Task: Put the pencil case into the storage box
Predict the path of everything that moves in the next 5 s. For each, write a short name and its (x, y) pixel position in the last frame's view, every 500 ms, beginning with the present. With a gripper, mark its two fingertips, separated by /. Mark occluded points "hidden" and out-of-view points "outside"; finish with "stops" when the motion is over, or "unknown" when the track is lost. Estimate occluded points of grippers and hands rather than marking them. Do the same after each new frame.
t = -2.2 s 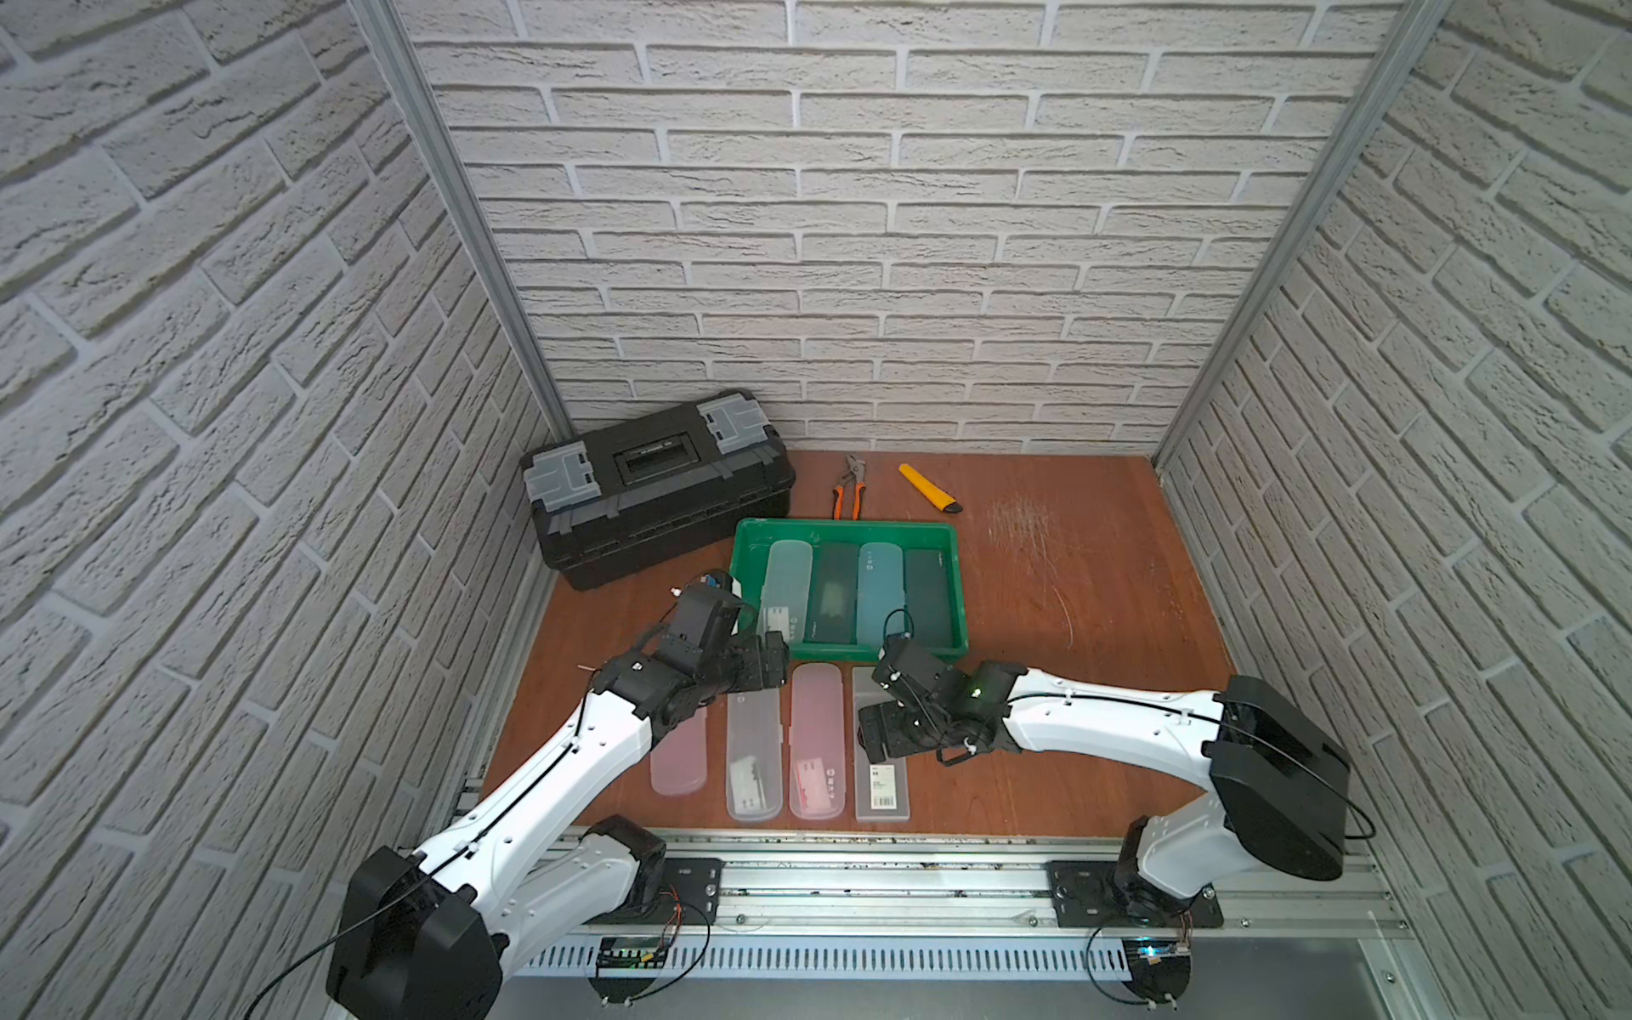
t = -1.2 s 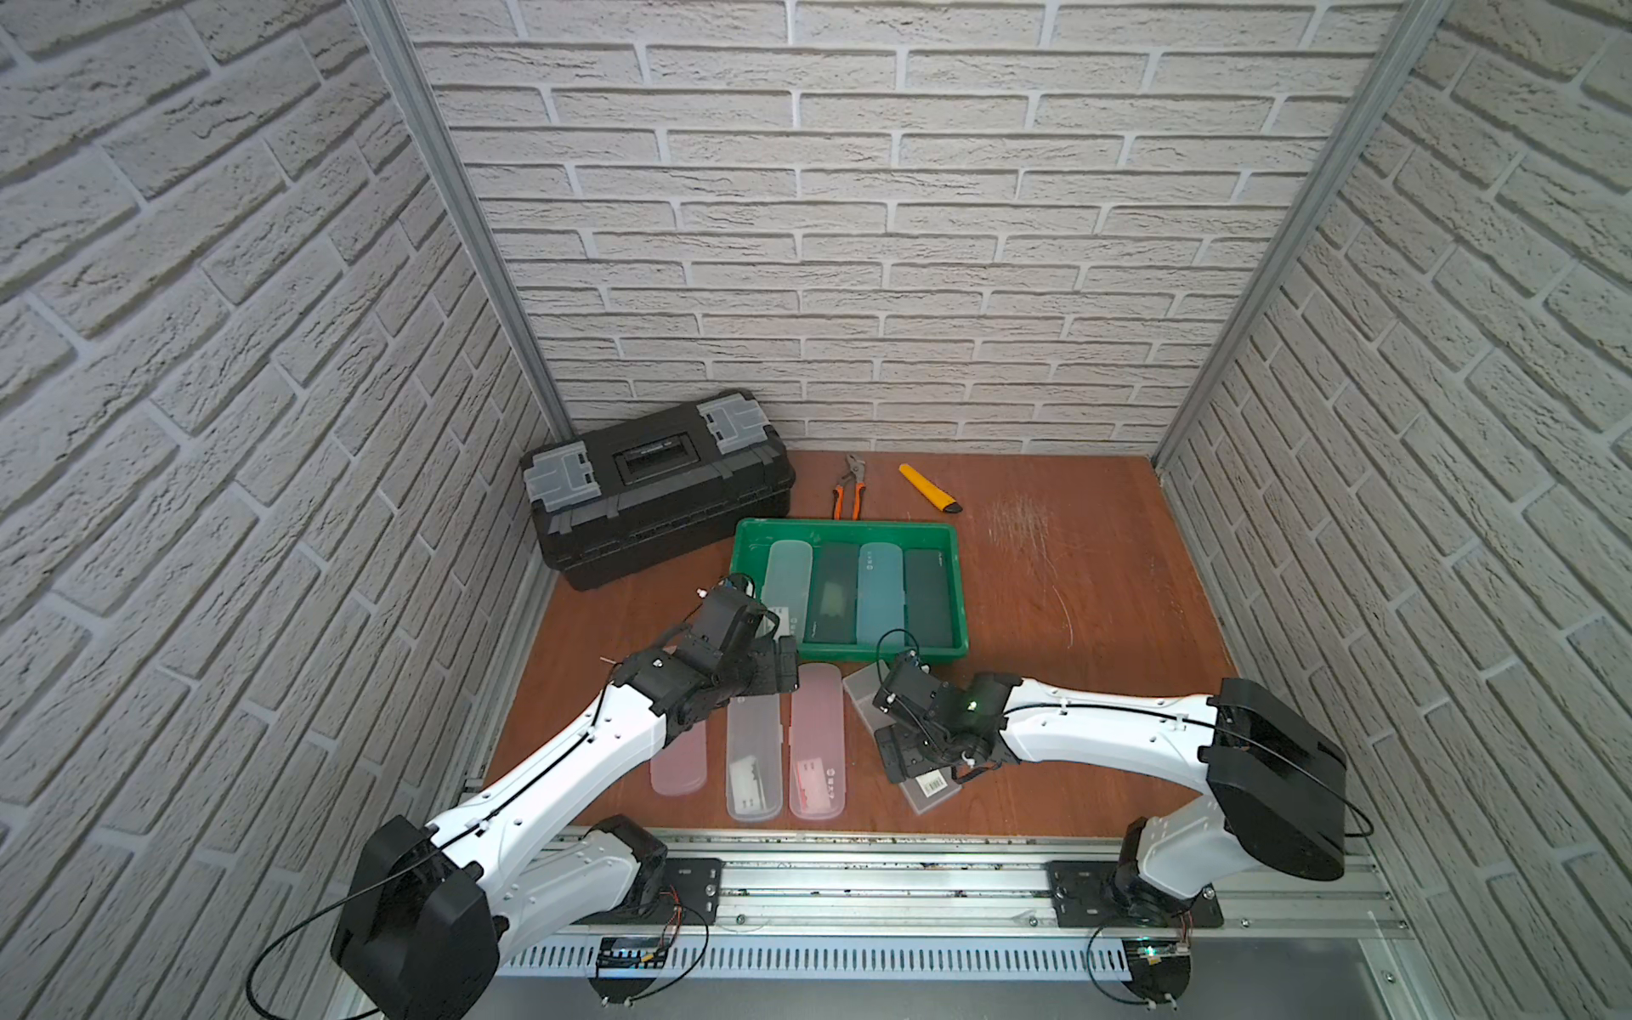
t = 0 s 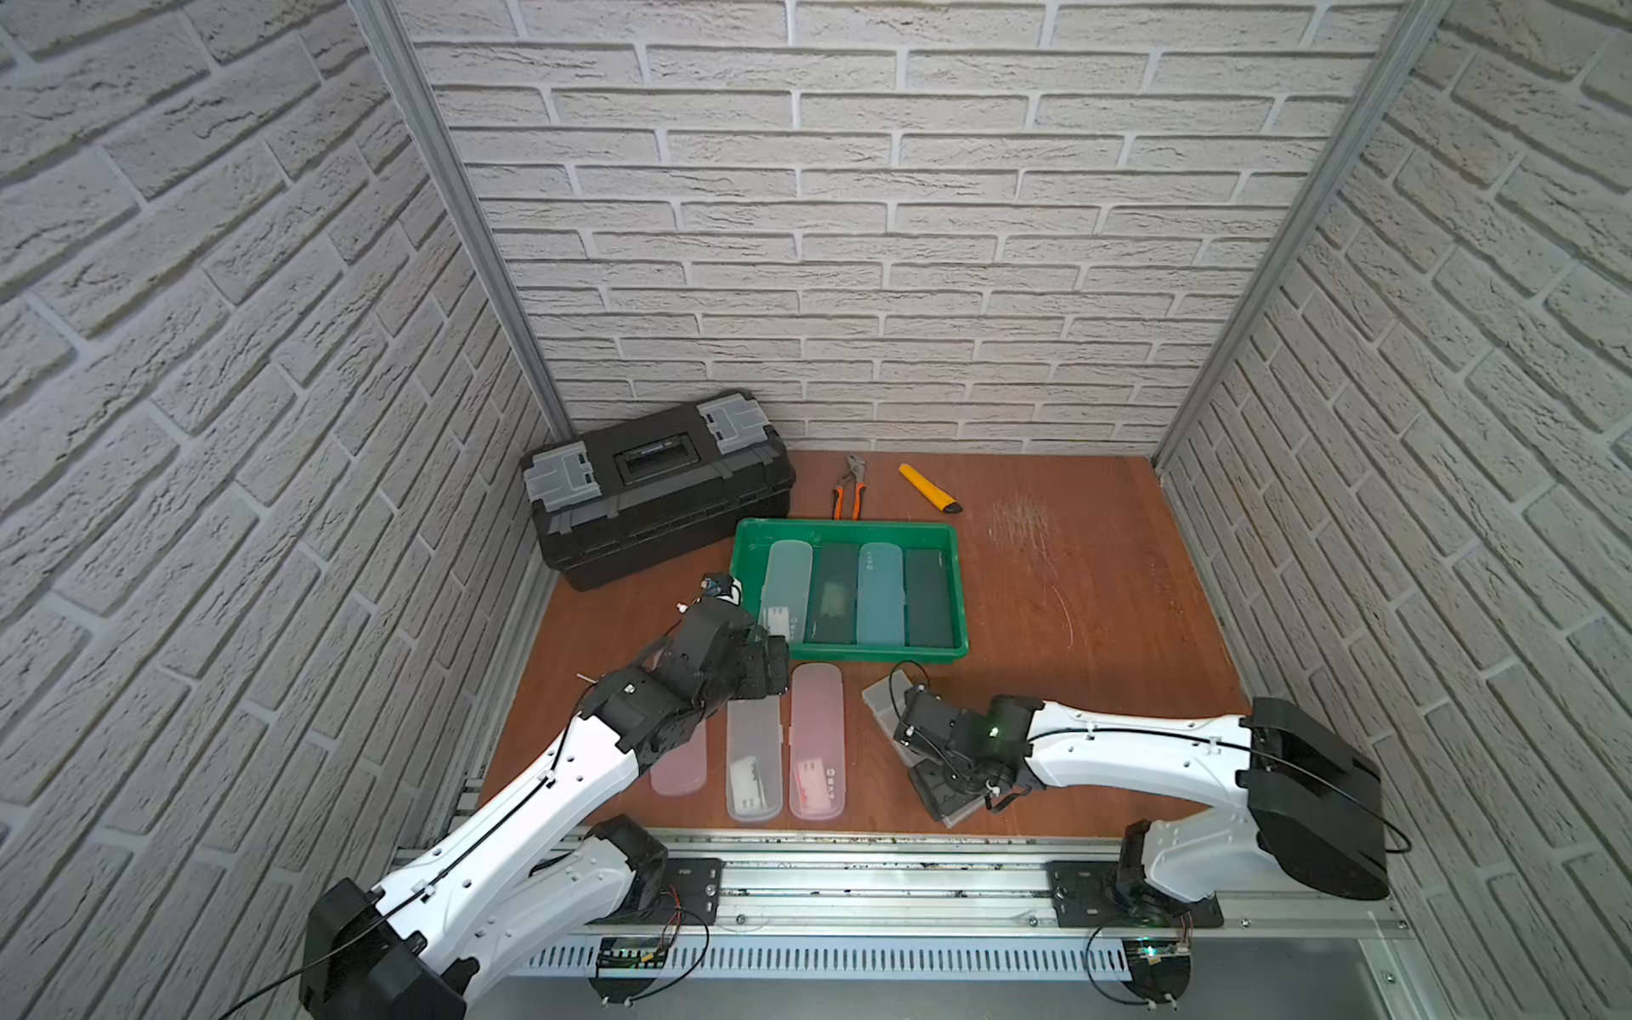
grey translucent pencil case with label: (923, 747) (920, 748) (907, 701) (909, 598) (919, 571) (919, 578) (920, 586) stops
robot's left gripper: (721, 654)/(787, 651) (721, 645)/(786, 642) (730, 607)/(796, 612) (779, 561)/(836, 560) (799, 580)/(851, 575) (803, 592)/(856, 588) (801, 591)/(854, 587) (787, 596)/(842, 594) stops
robot's right gripper: (923, 797)/(961, 772) (934, 806)/(969, 775) (919, 769)/(956, 739) (896, 633)/(940, 625) (893, 607)/(935, 605) (902, 605)/(944, 602) (899, 607)/(951, 603) (886, 557)/(938, 547) (884, 570)/(932, 557) (896, 564)/(943, 551) (896, 561)/(943, 548)

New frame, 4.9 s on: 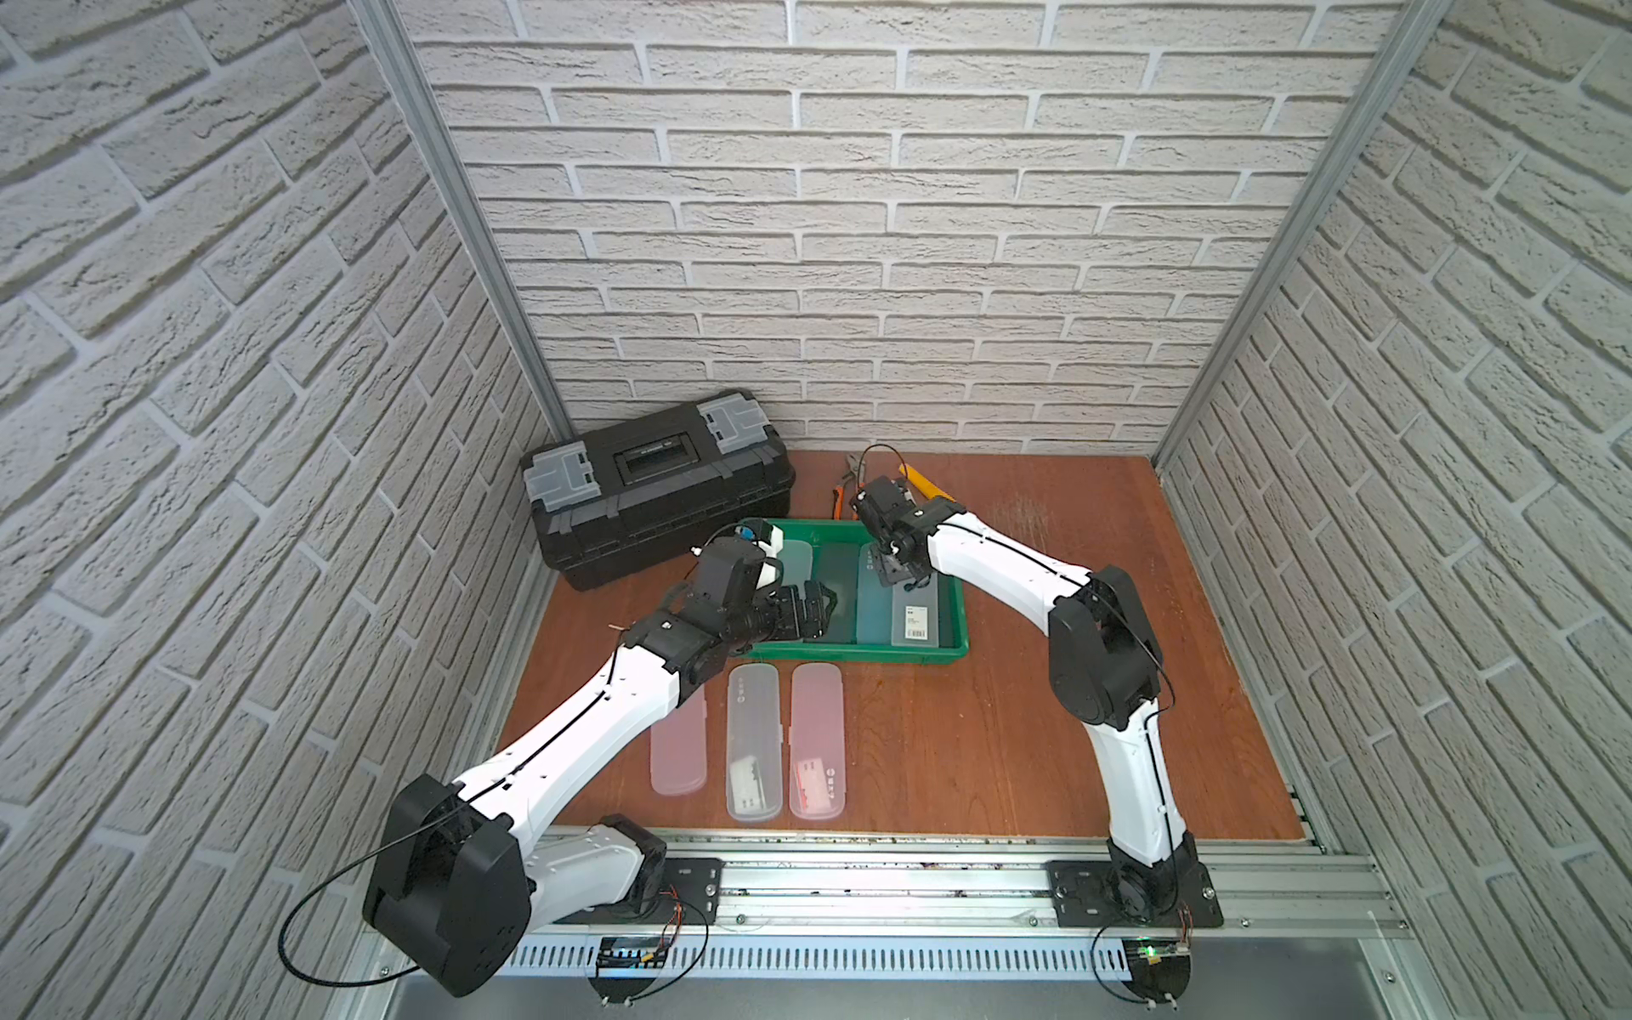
pink pencil case with label: (816, 739) (816, 739) (816, 739) (816, 739) (816, 739) (816, 739) (816, 739) (816, 739) (825, 739) (861, 739) (867, 738)
robot's left gripper: (780, 604)/(836, 600) (776, 604)/(833, 600) (776, 605)/(833, 601) (777, 607)/(834, 604) (780, 632)/(839, 632) (744, 691)/(805, 684) (684, 689)/(742, 663) (687, 689)/(745, 662) (697, 678)/(752, 653) (714, 679)/(771, 659) (715, 672)/(774, 655)
robot's right gripper: (898, 562)/(945, 549) (885, 571)/(931, 555) (894, 583)/(940, 565) (904, 590)/(949, 571) (901, 559)/(954, 548) (897, 642)/(947, 644) (835, 731)/(887, 726) (783, 754)/(838, 739) (790, 763)/(846, 746) (858, 768)/(917, 748) (859, 787)/(913, 758)

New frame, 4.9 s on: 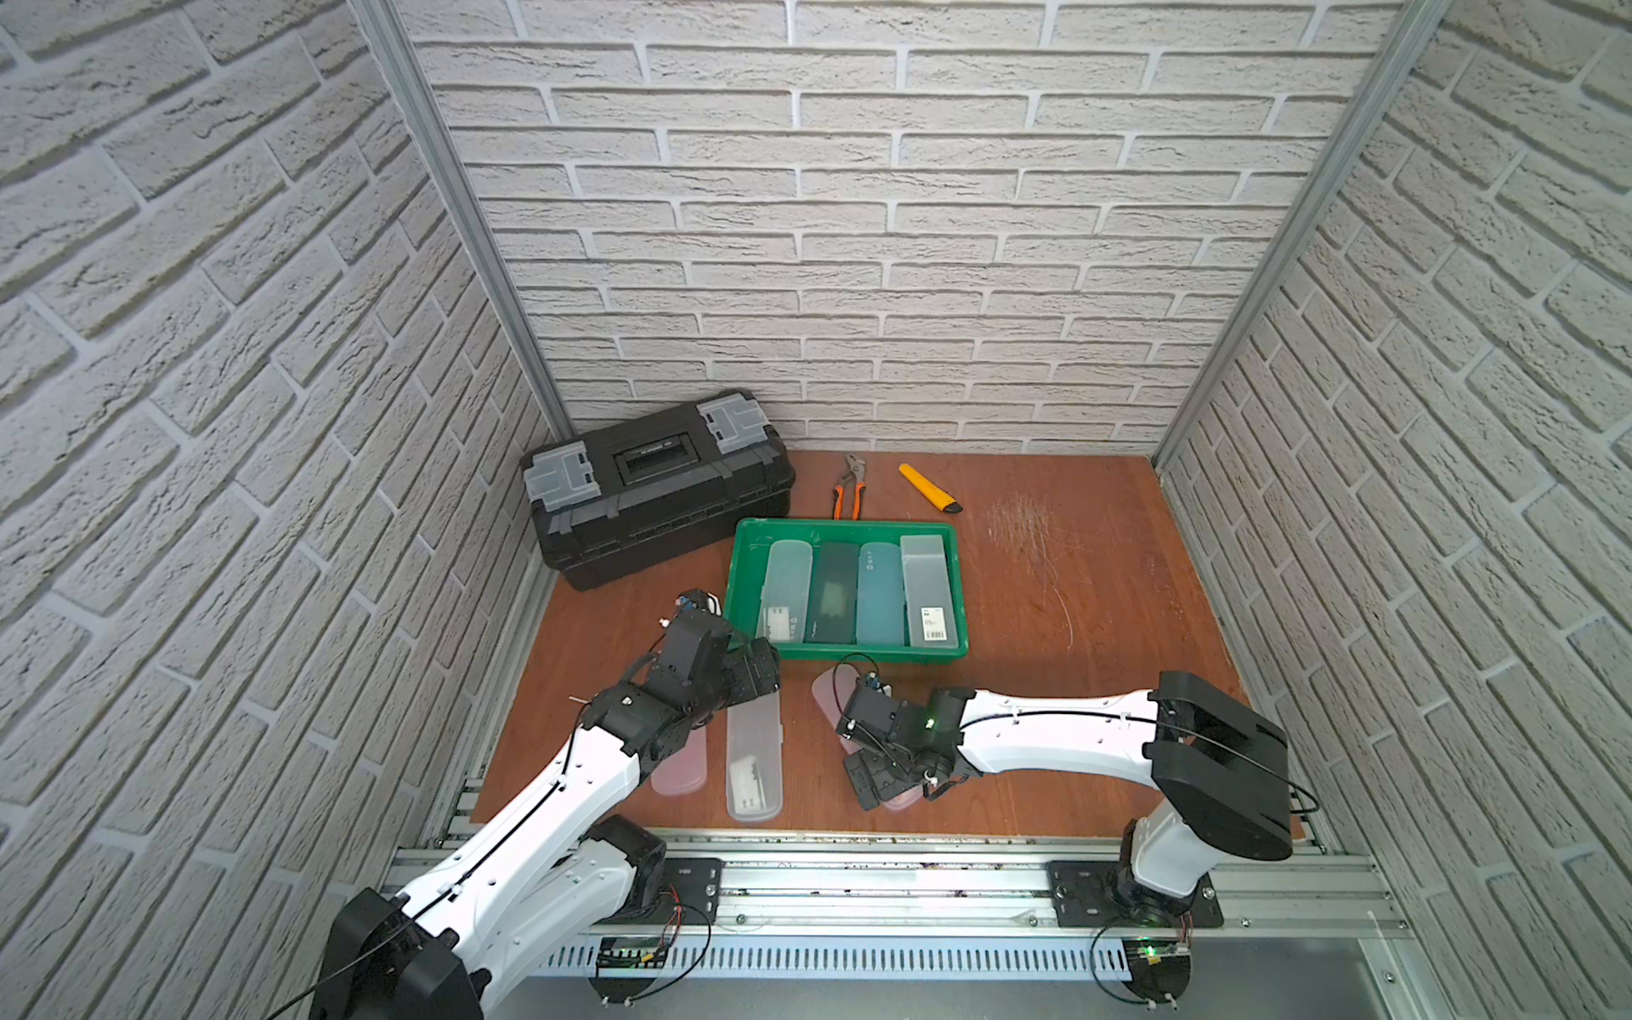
pink pencil case with label: (867, 737) (868, 740) (878, 747) (869, 736) (853, 633) (868, 576) (877, 582) stops
robot's left gripper: (717, 673)/(776, 655) (713, 672)/(774, 656) (710, 657)/(773, 644) (699, 647)/(763, 635) (709, 575)/(776, 570) (746, 589)/(801, 577) (751, 610)/(805, 599) (743, 610)/(799, 599) (732, 643)/(789, 631) (735, 660)/(793, 650) (743, 658)/(802, 650)
robot's right gripper: (859, 785)/(914, 757) (864, 788)/(906, 761) (891, 803)/(928, 770) (897, 805)/(932, 766) (840, 668)/(885, 646) (852, 604)/(897, 598) (857, 609)/(901, 606) (850, 577)/(905, 572) (839, 574)/(889, 557) (858, 599)/(900, 586) (851, 578)/(899, 563)

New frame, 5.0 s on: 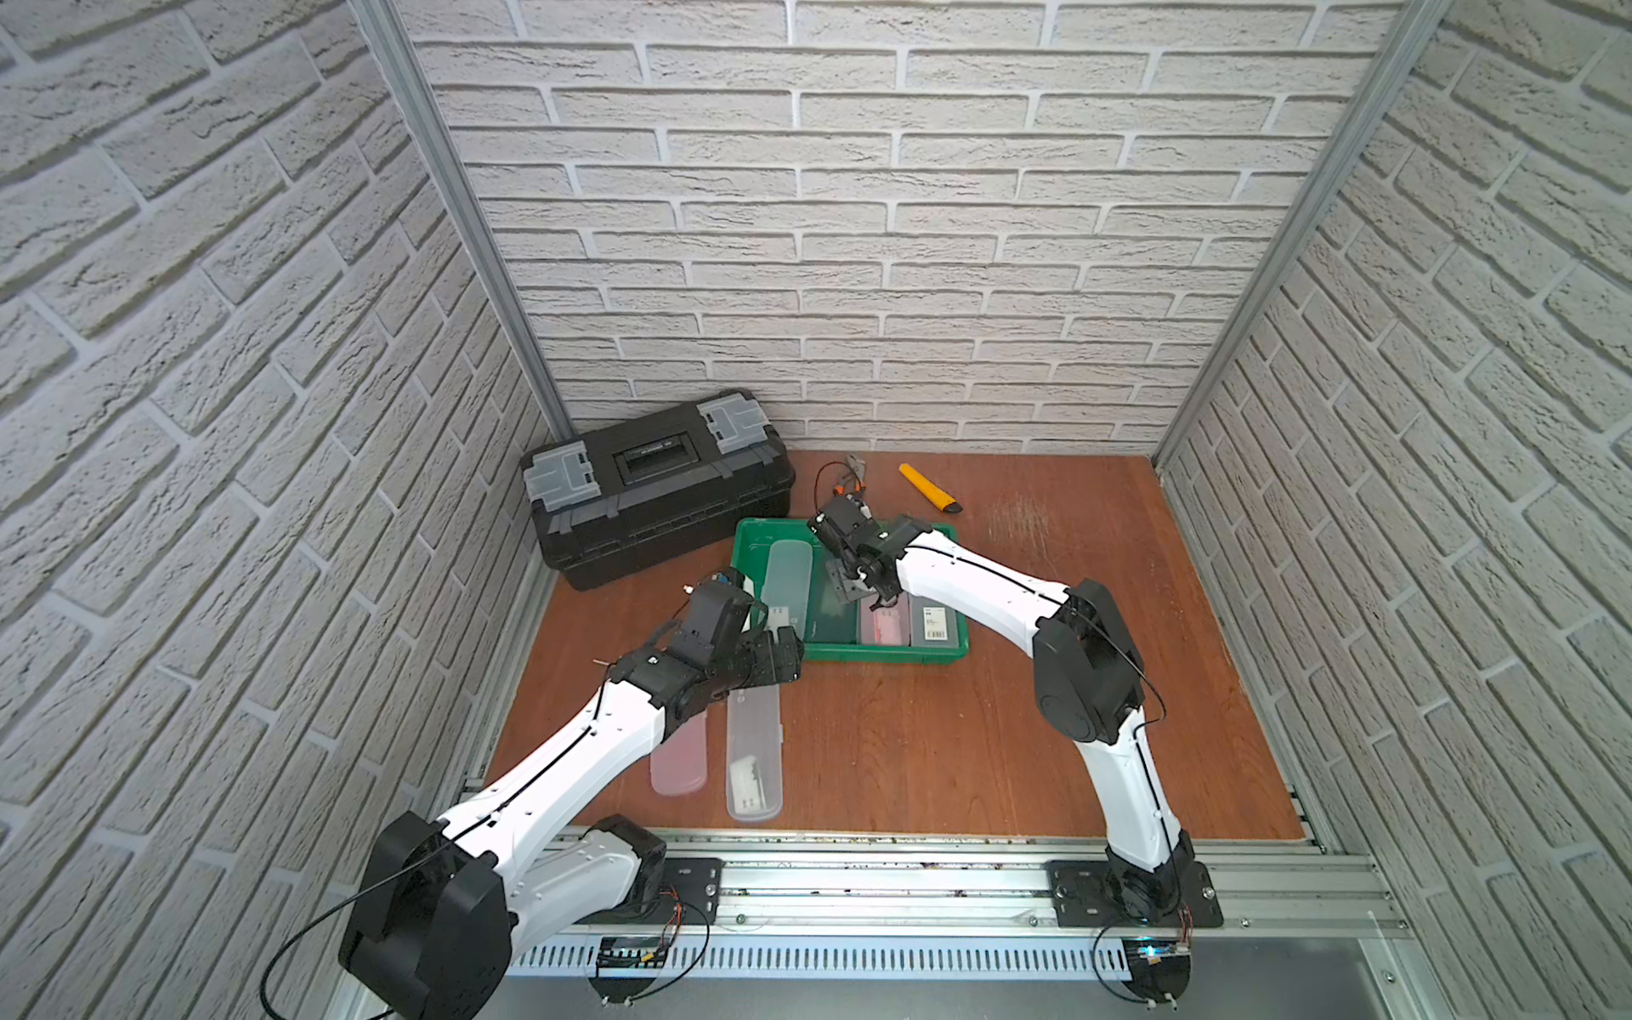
clear rounded pencil case: (752, 742) (752, 742) (752, 742) (759, 741) (794, 733) (801, 732) (801, 732) (799, 732) (823, 732) stops
robot's left gripper: (743, 658)/(802, 650) (743, 711)/(804, 702) (729, 747)/(794, 739) (722, 757)/(789, 746) (764, 744)/(829, 737) (738, 698)/(803, 683) (647, 711)/(709, 678) (653, 728)/(711, 692) (656, 725)/(714, 689) (658, 723)/(716, 688) (661, 709)/(720, 676)
robot's right gripper: (851, 578)/(899, 563) (856, 602)/(904, 587) (870, 648)/(915, 631) (880, 675)/(924, 657) (886, 664)/(931, 646) (879, 685)/(931, 671) (801, 747)/(858, 733) (765, 774)/(822, 755) (796, 778)/(854, 758) (816, 783)/(876, 760) (811, 782)/(867, 759)

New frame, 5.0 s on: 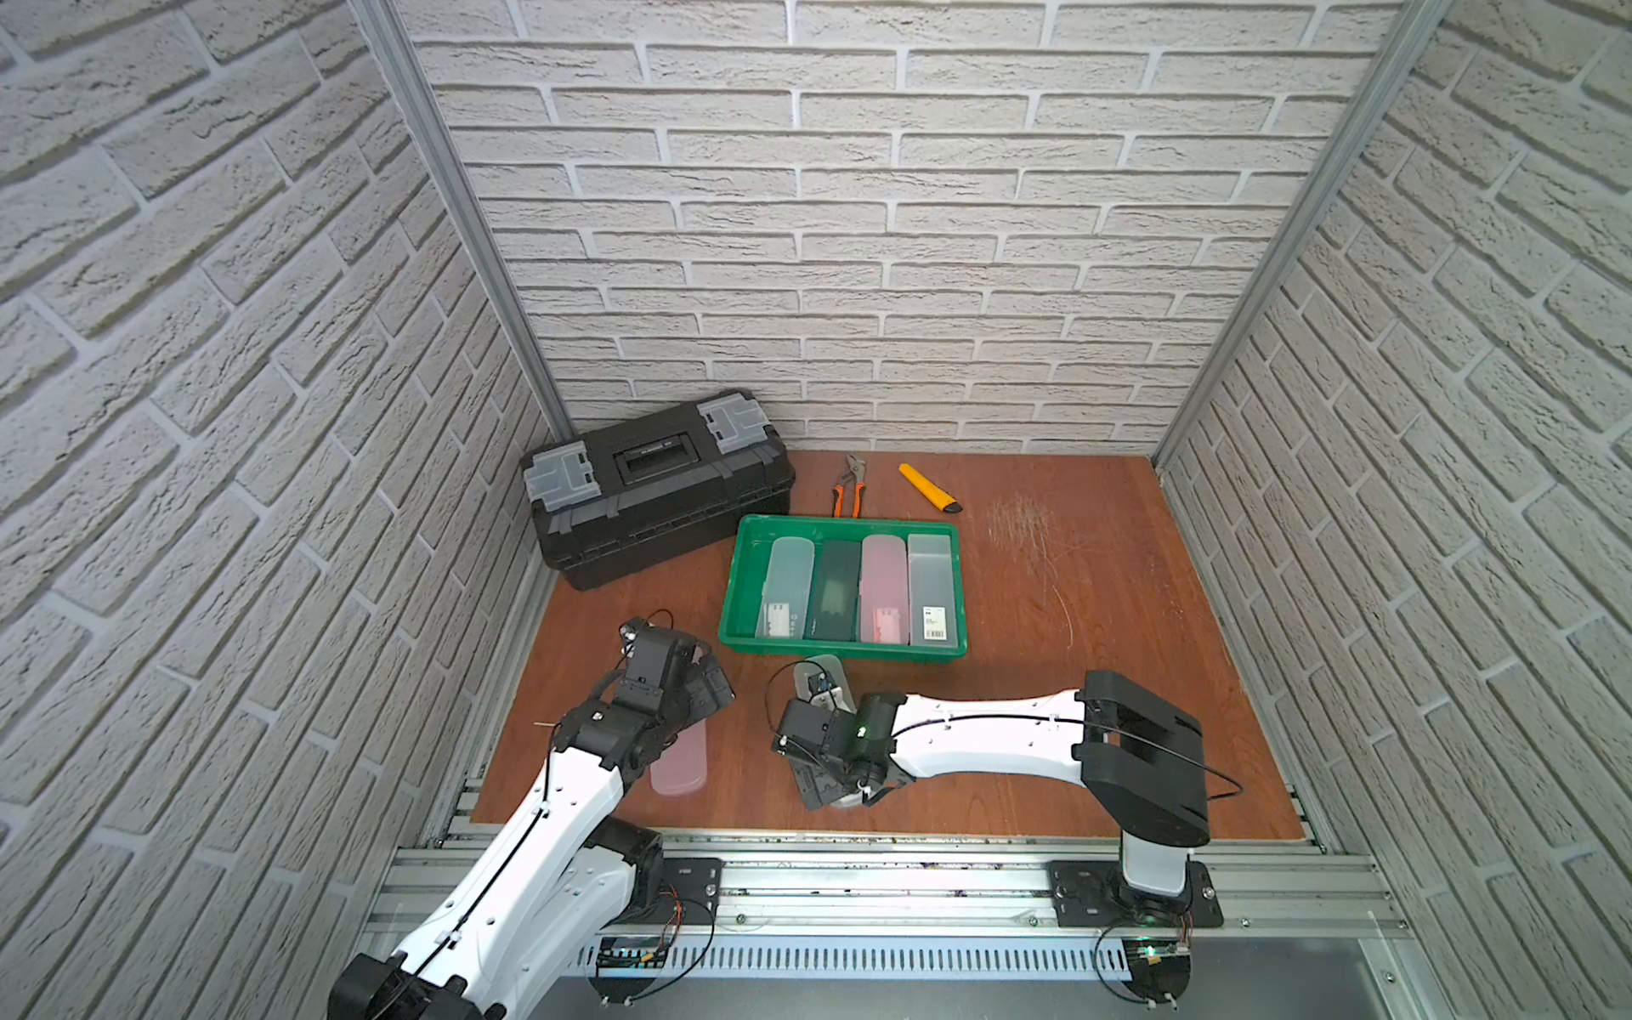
clear rounded pencil case: (831, 732) (831, 732) (841, 745) (817, 661) (855, 573) (848, 571) (834, 584) stops
robot's left gripper: (661, 709)/(720, 676) (662, 696)/(723, 666) (642, 683)/(706, 652) (639, 618)/(709, 596) (719, 549)/(777, 547) (709, 554)/(769, 558) (705, 553)/(765, 556) (698, 552)/(760, 554) (675, 570)/(740, 564) (672, 680)/(732, 656) (650, 705)/(712, 676)
robot's right gripper: (811, 782)/(867, 759) (819, 783)/(869, 763) (842, 800)/(884, 772) (812, 740)/(856, 709) (845, 596)/(890, 596) (816, 605)/(858, 610) (805, 596)/(857, 602) (793, 545)/(848, 540) (802, 579)/(853, 567) stops

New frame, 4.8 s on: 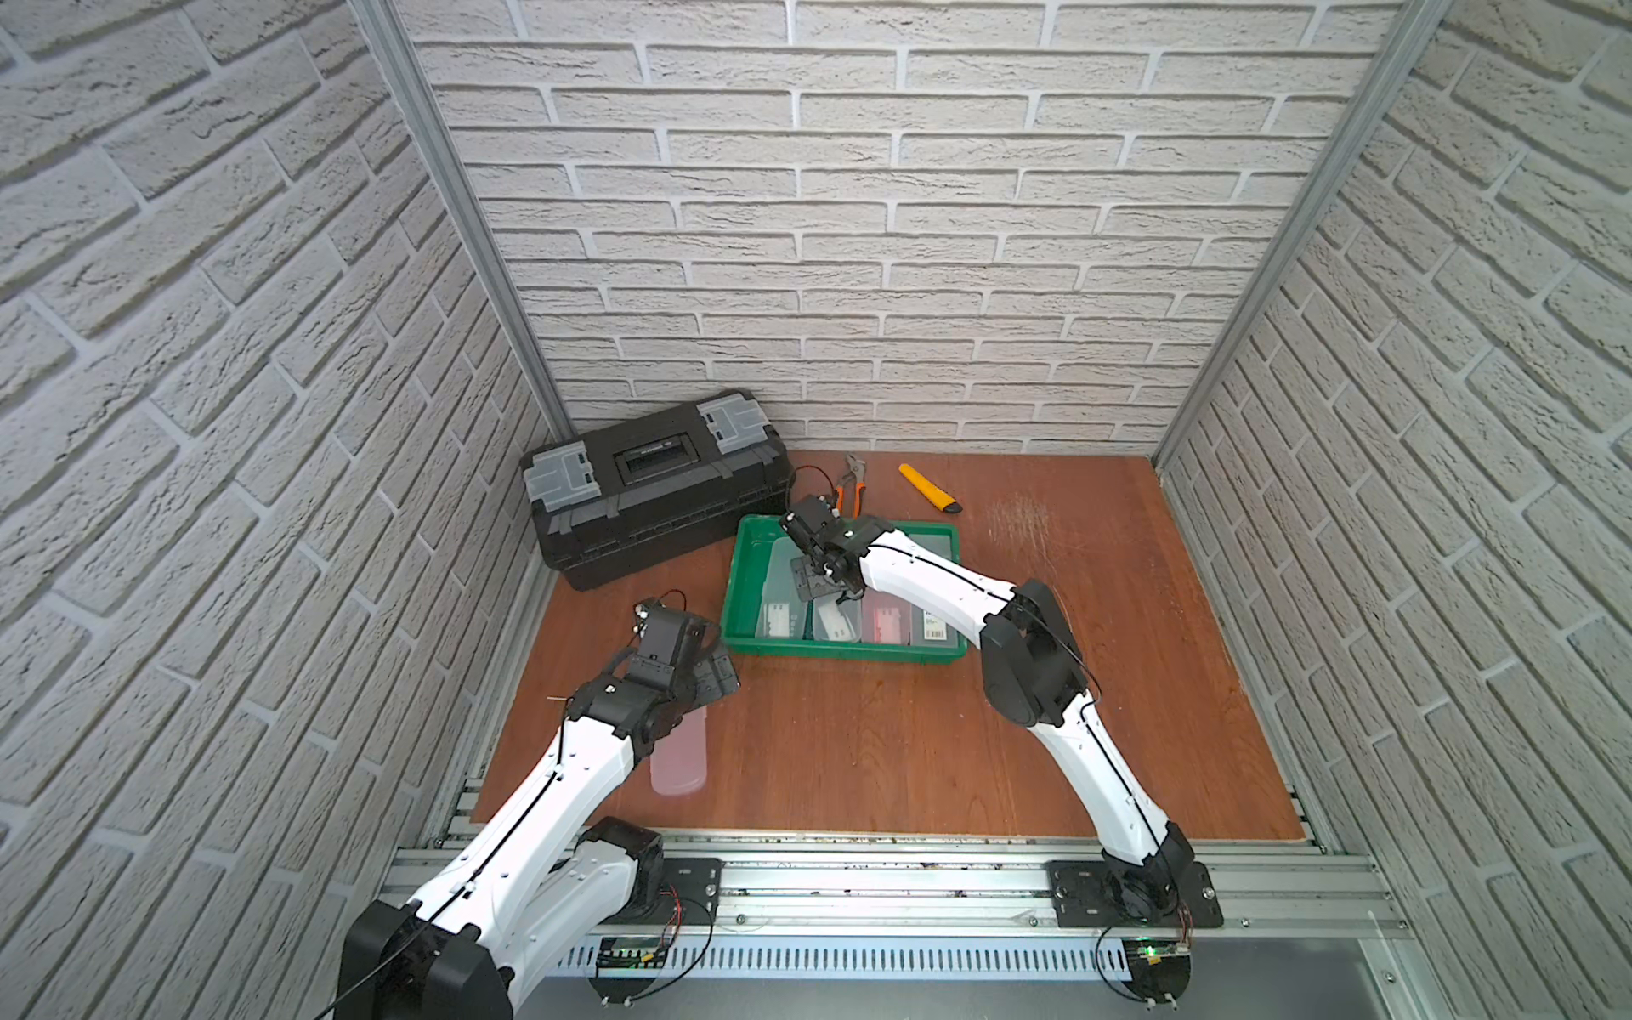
plain pink pencil case: (678, 719) (678, 719) (680, 719) (686, 719) (691, 719) (680, 704) (662, 658) (726, 586) (781, 567) (783, 578) (786, 584)
robot's left gripper: (662, 691)/(724, 664) (639, 718)/(702, 688) (647, 749)/(707, 716) (659, 755)/(722, 730) (659, 751)/(718, 732) (661, 744)/(713, 726) (635, 704)/(690, 684) (715, 589)/(768, 590) (753, 585)/(802, 589) stops
robot's right gripper: (814, 578)/(864, 565) (811, 562)/(863, 553) (839, 601)/(889, 588) (854, 618)/(903, 603) (858, 621)/(906, 605) (862, 620)/(910, 603) (865, 617)/(912, 601) (880, 588)/(930, 577) (893, 582)/(944, 573) stops

